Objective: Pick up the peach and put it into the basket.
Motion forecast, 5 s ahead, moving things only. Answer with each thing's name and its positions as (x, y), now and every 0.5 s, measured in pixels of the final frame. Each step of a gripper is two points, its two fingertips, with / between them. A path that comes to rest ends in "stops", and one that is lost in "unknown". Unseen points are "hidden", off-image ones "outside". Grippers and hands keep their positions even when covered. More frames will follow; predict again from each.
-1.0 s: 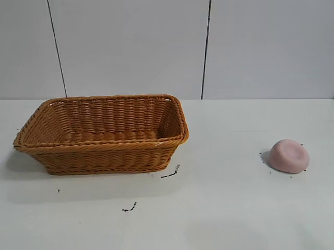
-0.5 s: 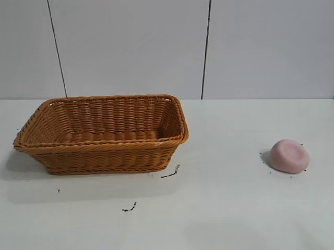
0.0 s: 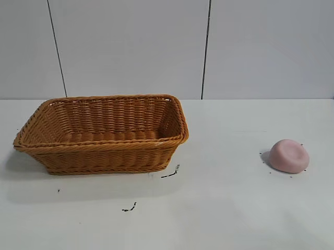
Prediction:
pink peach: (289, 156) (289, 156) (289, 156) (289, 156) (289, 156) (290, 155) (279, 142) (227, 100) (175, 57) (137, 94) (116, 133)
black robot gripper: outside (329, 79)/(333, 79) (291, 121)/(333, 122) (274, 148)/(324, 149) (267, 147)/(316, 148) (270, 158)/(311, 157) (274, 146)/(287, 136) (222, 104)/(236, 93) (171, 62)/(185, 50) (134, 99)/(146, 88) (109, 121)/(141, 110)

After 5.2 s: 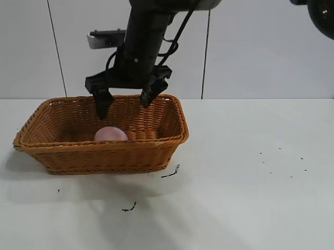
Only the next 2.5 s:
black robot gripper: (102, 119)/(145, 108) (167, 89)/(210, 83) (231, 59)/(275, 57) (267, 43)/(312, 43) outside outside

